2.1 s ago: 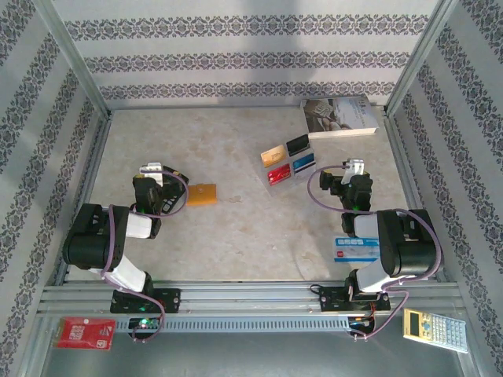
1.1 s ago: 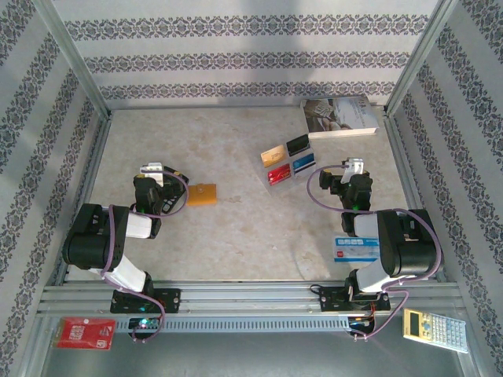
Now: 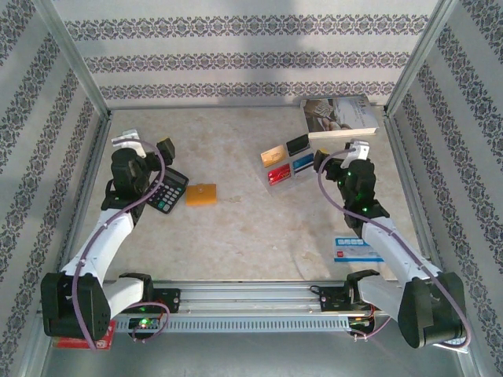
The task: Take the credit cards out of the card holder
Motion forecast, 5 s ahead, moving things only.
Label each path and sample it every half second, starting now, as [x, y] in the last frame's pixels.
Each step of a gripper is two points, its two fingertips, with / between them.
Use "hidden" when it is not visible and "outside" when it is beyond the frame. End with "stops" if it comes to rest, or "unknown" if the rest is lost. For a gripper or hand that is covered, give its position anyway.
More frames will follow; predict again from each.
orange card holder: [201, 195] [201, 195] [201, 195] [201, 195] [201, 195] [206, 198] [228, 210] [230, 211] [231, 213] stops
robot's left gripper: [139, 146]/[166, 139] [168, 170]/[189, 159] [166, 185]/[185, 174] [167, 195]/[185, 183] [169, 196]/[184, 185] [173, 201]/[186, 191] [186, 210]/[199, 200] [206, 225]/[216, 216] [217, 214]/[223, 209] [219, 211]/[226, 206] [222, 222]/[229, 217]
robot's right gripper: [322, 150]/[350, 154] [265, 158]/[289, 163] [222, 176]/[243, 178] [206, 177]/[220, 176] [206, 185]/[216, 183] [210, 194]/[220, 192] [237, 208]/[250, 206] [234, 197]/[244, 195] [242, 214]/[247, 214] stops

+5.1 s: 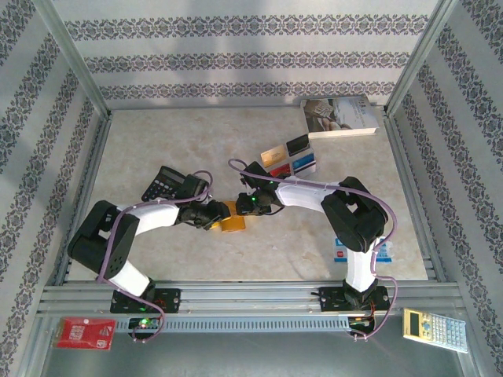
orange card holder: [233, 216] [234, 214] [234, 211] [235, 210] [235, 210] [235, 210] [232, 202] [229, 204] [237, 205] stops
robot's left gripper: [223, 221]/[230, 216] [229, 216]/[230, 215] [230, 213]/[230, 213] [229, 213]/[229, 213] [229, 213]/[229, 213] [228, 213]/[229, 213] [207, 208]/[221, 200] [197, 199]/[212, 188] [217, 203]/[227, 199] [247, 200]/[248, 200] [244, 210]/[244, 210]
robot's right gripper: [239, 211]/[246, 211] [242, 207]/[249, 208] [235, 207]/[245, 207] [236, 209]/[244, 209] [253, 204]/[259, 204] [247, 207]/[250, 207] [246, 194]/[246, 194] [239, 193]/[239, 193] [265, 201]/[266, 201] [263, 201]/[263, 201] [262, 206]/[263, 206]

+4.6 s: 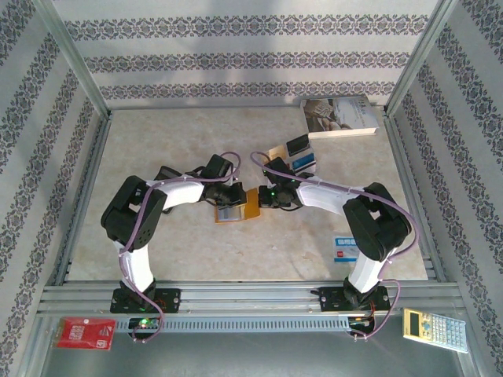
orange card holder: [237, 207] [236, 210] [234, 214] [233, 214] stops
robot's left gripper: [247, 202]/[248, 202] [244, 210]/[244, 210] [244, 210]/[244, 210] [242, 211]/[243, 210] [218, 212]/[227, 209] [224, 214]/[231, 211] [227, 214]/[229, 213] [227, 213]/[227, 213] [219, 215]/[224, 213] stops
robot's right gripper: [262, 201]/[262, 201] [263, 206]/[267, 206] [260, 199]/[260, 199] [256, 210]/[256, 210] [254, 208]/[254, 208] [253, 208]/[253, 208] [241, 205]/[246, 206] [236, 213]/[239, 213] stops

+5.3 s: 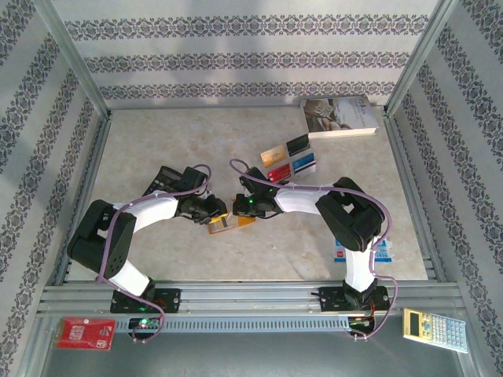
gold credit card with black stripe: [223, 217] [224, 217] [226, 216] [226, 216] [227, 216] [229, 216] [230, 215] [231, 215] stops
robot's left gripper: [222, 216]/[227, 213] [228, 213]/[232, 210] [237, 205]/[240, 203] [245, 205]/[252, 200] [226, 201]/[231, 197] [221, 214]/[224, 212] stops
robot's right gripper: [235, 212]/[237, 212] [235, 211]/[238, 212] [249, 201]/[253, 202] [261, 196]/[266, 198] [239, 200]/[244, 201] [235, 208]/[238, 209] [238, 207]/[240, 208] [238, 208]/[240, 208] [236, 209]/[238, 209] [237, 209]/[237, 209] [242, 210]/[242, 210]

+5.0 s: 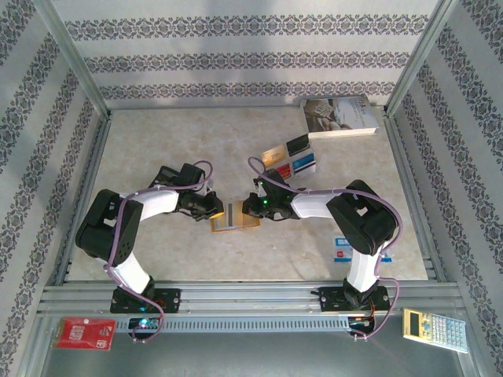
gold credit card with black stripe: [234, 214] [232, 214] [232, 214] [232, 214] [234, 214] [245, 205] [248, 183] [245, 169] [250, 164] [260, 159] [269, 154]
robot's left gripper: [222, 213]/[224, 212] [219, 209]/[223, 207] [221, 213]/[222, 212] [221, 213]/[222, 213] [222, 213]/[222, 213] [220, 212]/[222, 211] [220, 188]/[231, 180] [237, 177]/[241, 171] [241, 167]/[241, 167] [256, 155]/[256, 155] [271, 150]/[271, 150]
robot's right gripper: [242, 210]/[242, 210] [242, 209]/[243, 209] [236, 209]/[240, 210] [232, 209]/[238, 211] [235, 210]/[236, 211] [251, 202]/[251, 202] [253, 177]/[253, 177] [249, 164]/[249, 164] [253, 162]/[254, 165] [282, 163]/[295, 171] [302, 166]/[321, 175]

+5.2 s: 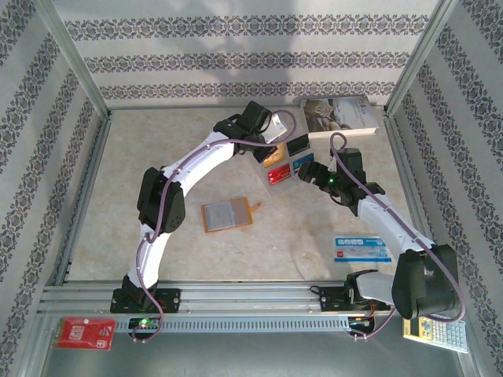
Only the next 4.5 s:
robot's left gripper: [272, 149]/[272, 149] [270, 155]/[271, 156] [270, 147]/[275, 154] [234, 140]/[247, 145] [184, 169]/[205, 168] [165, 181]/[188, 174] [165, 184]/[186, 176] [180, 196]/[193, 190] [210, 208]/[214, 205] [219, 216]/[223, 214]
robot's right gripper: [302, 170]/[321, 178] [302, 170]/[321, 178] [302, 170]/[321, 178] [292, 175]/[310, 182] [254, 196]/[272, 198] [224, 210]/[241, 207] [220, 216]/[235, 211] [228, 216]/[239, 213] [231, 214]/[239, 213] [234, 213]/[239, 213]

